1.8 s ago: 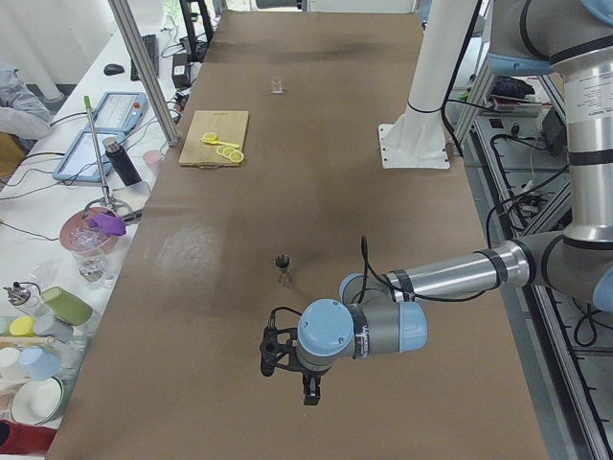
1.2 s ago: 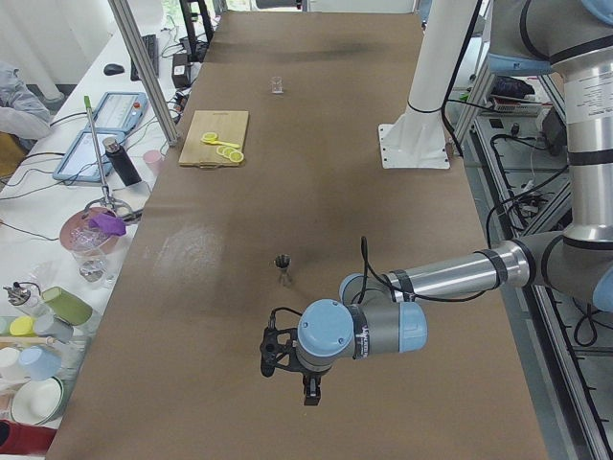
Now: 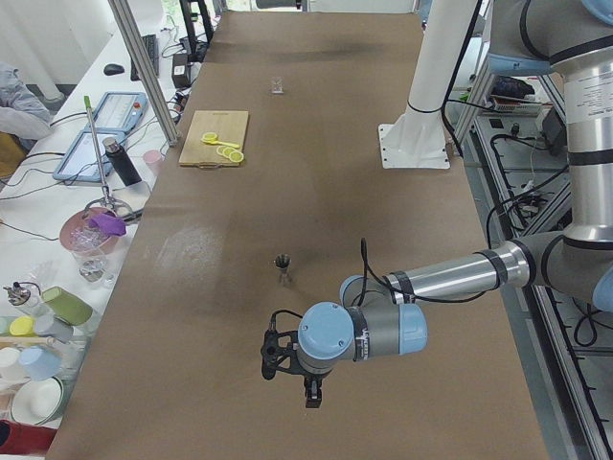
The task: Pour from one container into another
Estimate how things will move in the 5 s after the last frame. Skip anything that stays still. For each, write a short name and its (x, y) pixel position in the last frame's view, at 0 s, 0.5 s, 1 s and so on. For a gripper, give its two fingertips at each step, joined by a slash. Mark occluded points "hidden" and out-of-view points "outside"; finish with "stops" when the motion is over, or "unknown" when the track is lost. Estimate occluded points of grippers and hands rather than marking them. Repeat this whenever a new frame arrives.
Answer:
robot's right gripper: (300, 12)/(299, 4) (300, 12)/(299, 4) (301, 12)/(300, 4) (301, 12)/(300, 4) (301, 12)/(300, 4) (301, 12)/(300, 4) (301, 13)/(300, 5) (296, 11)/(294, 3) (285, 11)/(282, 3) (276, 17)/(271, 9) (278, 29)/(270, 24)

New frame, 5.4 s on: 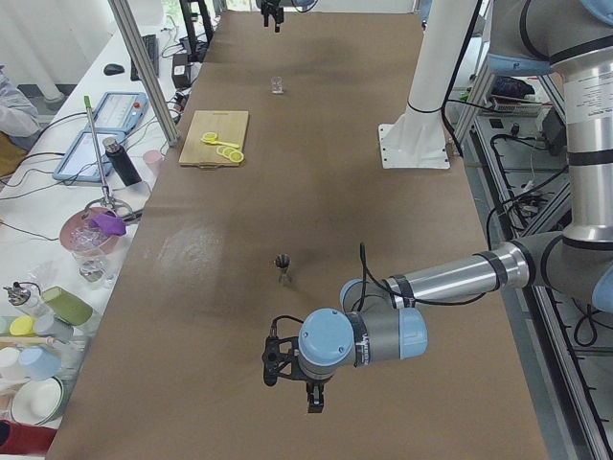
robot's left gripper: (313, 398)/(313, 357) (311, 398)/(312, 357) (302, 397)/(305, 356) (283, 383)/(292, 344) (272, 372)/(284, 334) (260, 356)/(274, 321) (250, 325)/(260, 290) (248, 287)/(258, 256) (256, 272)/(268, 243) (275, 276)/(283, 246) (292, 287)/(298, 257)
robot's right gripper: (278, 35)/(268, 30) (282, 41)/(270, 36) (286, 51)/(272, 47) (290, 63)/(275, 60) (289, 64)/(273, 60) (291, 67)/(274, 64) (294, 75)/(276, 72) (288, 79)/(271, 76) (287, 81)/(269, 79) (288, 84)/(270, 82) (287, 86)/(269, 84)

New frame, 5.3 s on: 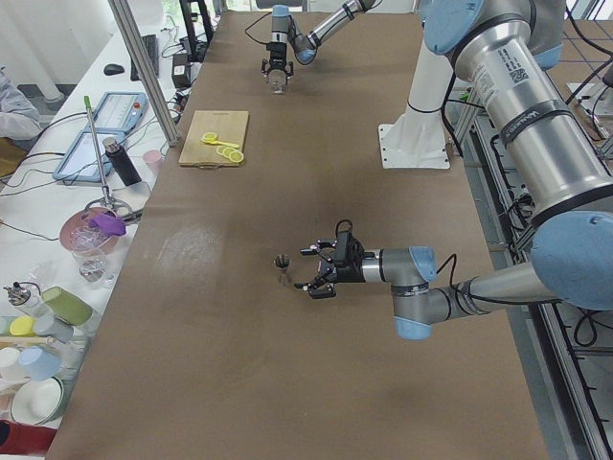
small clear glass cup: (277, 85) (277, 85) (277, 85) (277, 85) (278, 85) (279, 85) (276, 82) (273, 78) (270, 73) (266, 65) (261, 58)
robot's left gripper: (295, 284)/(301, 254) (298, 293)/(301, 263) (304, 298)/(305, 268) (306, 303)/(305, 273) (308, 298)/(308, 268) (317, 293)/(319, 265) (320, 294)/(322, 268) (321, 296)/(324, 270) (321, 300)/(322, 274) (318, 299)/(318, 273) (318, 293)/(317, 268)
robot's right gripper: (287, 87)/(269, 86) (287, 90)/(270, 88) (287, 91)/(272, 90) (288, 92)/(274, 90) (288, 91)/(274, 90) (287, 91)/(274, 90) (285, 91)/(275, 90) (280, 86)/(271, 85) (275, 79)/(266, 78) (271, 74)/(262, 72) (267, 66)/(257, 63)

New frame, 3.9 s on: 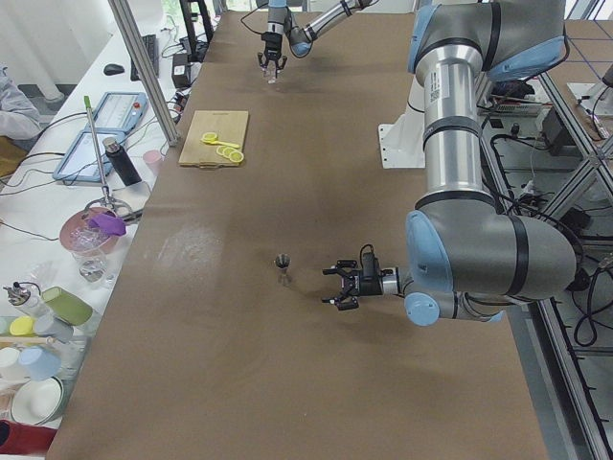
small clear glass cup: (271, 75) (267, 67) (262, 60) (258, 52) (265, 48) (272, 43) (277, 41) stops
robot's left gripper: (322, 298)/(323, 273) (318, 300)/(318, 274) (318, 294)/(317, 268) (314, 289)/(313, 264) (303, 284)/(299, 261) (294, 287)/(288, 263) (294, 287)/(287, 264) (291, 287)/(283, 265) (287, 283)/(281, 265) (286, 283)/(281, 267) (283, 283)/(278, 269)
robot's right gripper: (277, 81)/(267, 80) (272, 76)/(263, 74) (268, 67)/(258, 65) (264, 59)/(255, 57) (270, 57)/(260, 55) (281, 51)/(270, 49) (284, 48)/(273, 46) stops

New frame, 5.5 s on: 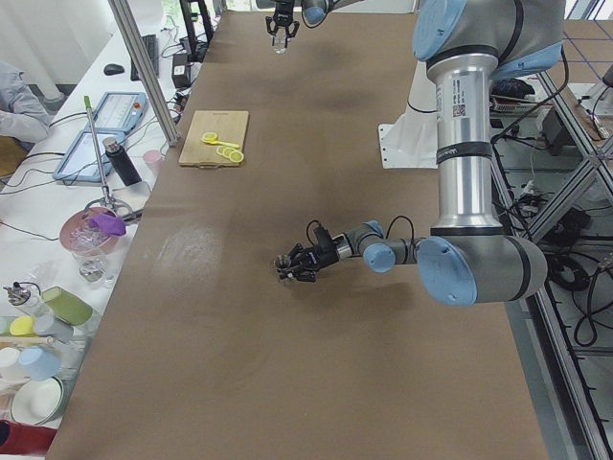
steel jigger: (284, 269) (281, 237) (278, 204) (276, 175) (274, 150) (272, 134) (271, 124) (271, 113) (271, 108) stops
small clear glass cup: (280, 43) (279, 42) (277, 40) (281, 40) (289, 42) (292, 44) (293, 47) (293, 49) (290, 52) (285, 56) (278, 61)
robot's left gripper: (280, 277)/(278, 271) (278, 260)/(277, 255) (274, 215)/(273, 211) (274, 179)/(274, 174) (272, 154)/(273, 151) (264, 138)/(265, 135) (262, 127)/(264, 124) (264, 116)/(266, 113) (270, 111)/(272, 109) stops
robot's right gripper: (286, 51)/(275, 49) (285, 51)/(275, 49) (284, 49)/(273, 47) (286, 45)/(275, 43) (295, 50)/(283, 48) (301, 53)/(289, 52) (301, 56)/(290, 55) (301, 57)/(290, 56) (298, 59)/(286, 57) (293, 63)/(282, 61) (285, 68)/(274, 66)

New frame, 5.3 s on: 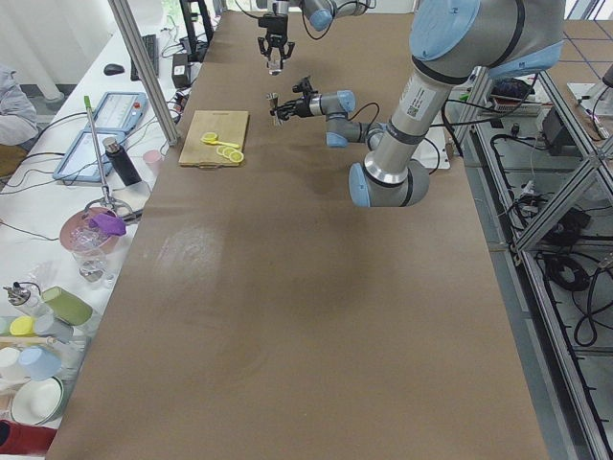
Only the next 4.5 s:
small clear glass cup: (274, 64) (273, 69) (272, 73) (273, 75) (271, 77) (267, 80) stops
robot's right gripper: (281, 72)/(270, 70) (278, 80)/(267, 79) (279, 80)/(267, 79) (280, 82)/(268, 81) (281, 80)/(269, 80) (276, 84)/(265, 84) stops

